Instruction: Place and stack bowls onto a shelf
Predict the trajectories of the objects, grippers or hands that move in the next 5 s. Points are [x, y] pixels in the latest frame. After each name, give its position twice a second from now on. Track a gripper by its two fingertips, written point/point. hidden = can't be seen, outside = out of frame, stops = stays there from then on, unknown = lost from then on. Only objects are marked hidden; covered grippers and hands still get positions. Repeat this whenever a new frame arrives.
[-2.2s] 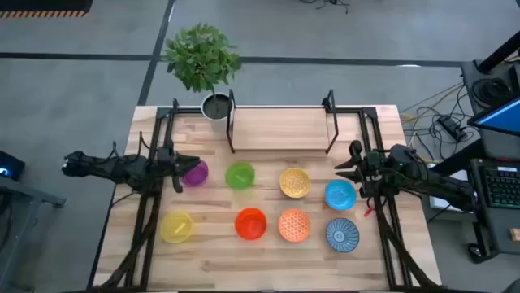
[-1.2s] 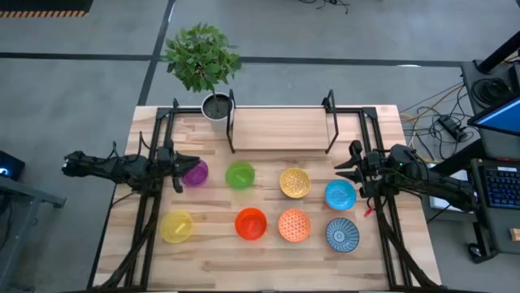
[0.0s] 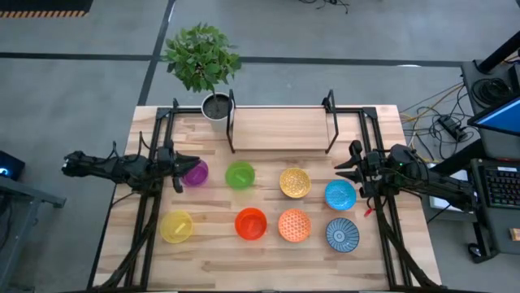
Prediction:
robot's left gripper: [200, 159]/[201, 161] [200, 159]/[201, 161] [200, 159]/[201, 161] [200, 157]/[200, 158] [196, 152]/[197, 154] [196, 149]/[196, 150] [212, 152]/[213, 154] [233, 162]/[234, 164] [246, 174]/[247, 183] [245, 184]/[244, 192] [244, 186]/[244, 189]
robot's right gripper: [333, 174]/[332, 170] [333, 174]/[332, 170] [333, 174]/[332, 170] [332, 171]/[332, 168] [326, 158]/[326, 155] [314, 151]/[314, 148] stops

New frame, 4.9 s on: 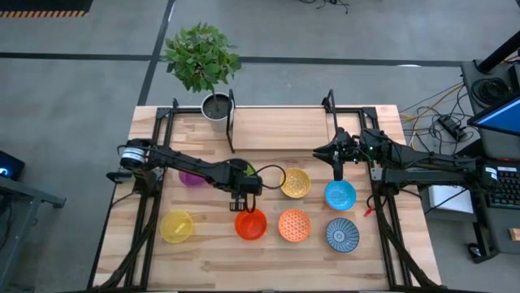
green plastic bowl: [241, 174] [247, 169] [259, 153] hidden hidden hidden [251, 127] stops
robot's left gripper: [244, 185]/[244, 190] [249, 186]/[249, 186] [257, 158]/[257, 158] [253, 137]/[253, 137] [254, 139]/[255, 139] [260, 133]/[261, 139] [258, 159]/[257, 164] [234, 155]/[235, 161] [221, 148]/[223, 154] stops
robot's right gripper: [313, 154]/[313, 151] [313, 154]/[313, 151] [313, 154]/[313, 151] [313, 154]/[313, 151] [313, 154]/[313, 151] [313, 154]/[313, 151] [311, 158]/[311, 155] [295, 160]/[296, 158] [292, 177]/[293, 175] [284, 193]/[286, 191] [273, 192]/[275, 190]

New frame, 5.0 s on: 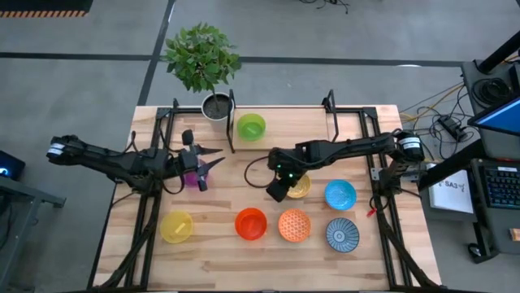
yellow patterned bowl: [295, 182] [295, 182] [295, 182] [295, 182] [298, 178] [298, 177] [298, 162] [298, 142] [298, 134] [298, 127] [298, 124]
robot's right gripper: [273, 192]/[275, 190] [279, 193]/[282, 190] [278, 190]/[278, 190] [283, 194]/[284, 193] [285, 188]/[285, 187] [284, 188]/[289, 182] [284, 189]/[284, 189] [284, 151]/[284, 151] [291, 134]/[291, 133] stops

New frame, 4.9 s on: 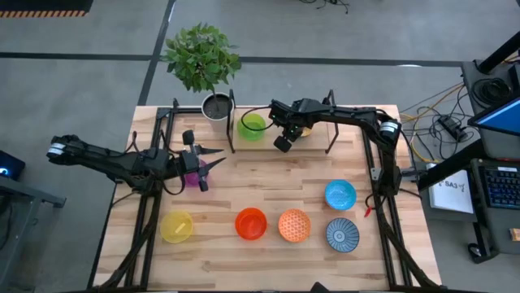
purple plastic bowl: [193, 172] [193, 172] [193, 172] [193, 172] hidden hidden hidden hidden [218, 189] stops
robot's left gripper: [224, 151]/[226, 156] [224, 151]/[226, 156] [224, 150]/[226, 156] [227, 158]/[229, 163] [202, 177]/[205, 181] [200, 179]/[206, 186] [202, 180]/[208, 185] [205, 183]/[205, 184] [225, 192]/[225, 192] [228, 194]/[228, 196] [222, 196]/[222, 205]
robot's right gripper: [289, 135]/[289, 135] [287, 136]/[289, 132] [285, 133]/[288, 129] [289, 174]/[290, 169] [296, 194]/[295, 188] stops

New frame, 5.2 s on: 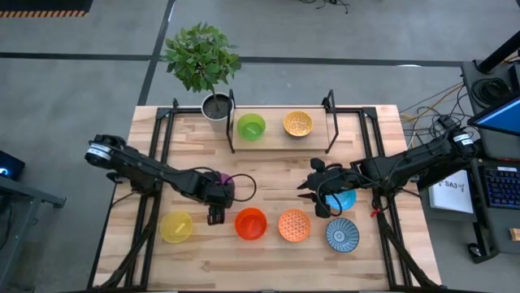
purple plastic bowl: [220, 186] [223, 186] [232, 180] [253, 147] hidden hidden hidden hidden hidden [252, 123] hidden
robot's left gripper: [223, 198]/[224, 207] [222, 200]/[223, 202] [236, 200]/[236, 200] [256, 156]/[256, 156] [257, 137]/[257, 137] [255, 134]/[255, 134] [255, 131]/[256, 133] [255, 128]/[257, 136] [256, 124]/[256, 125] [255, 128]/[255, 128] [259, 134]/[259, 134]

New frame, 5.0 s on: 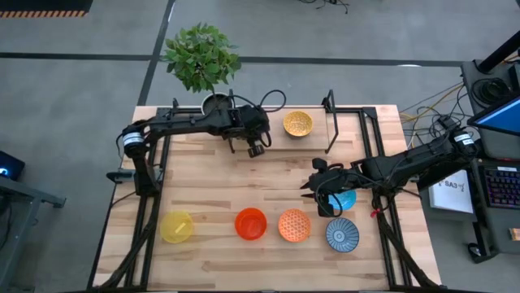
robot's left gripper: [259, 134]/[259, 134] [256, 137]/[256, 137] [262, 142]/[262, 142] [260, 161]/[260, 161] [236, 144]/[236, 144] stops
robot's right gripper: [301, 196]/[300, 190] [301, 196]/[300, 190] [301, 196]/[300, 190] [298, 194]/[299, 189] [314, 197]/[317, 193] [322, 196]/[326, 193] [324, 200]/[329, 197] [324, 201]/[330, 197] [322, 201]/[322, 201] [292, 181]/[292, 181] [291, 140]/[291, 140]

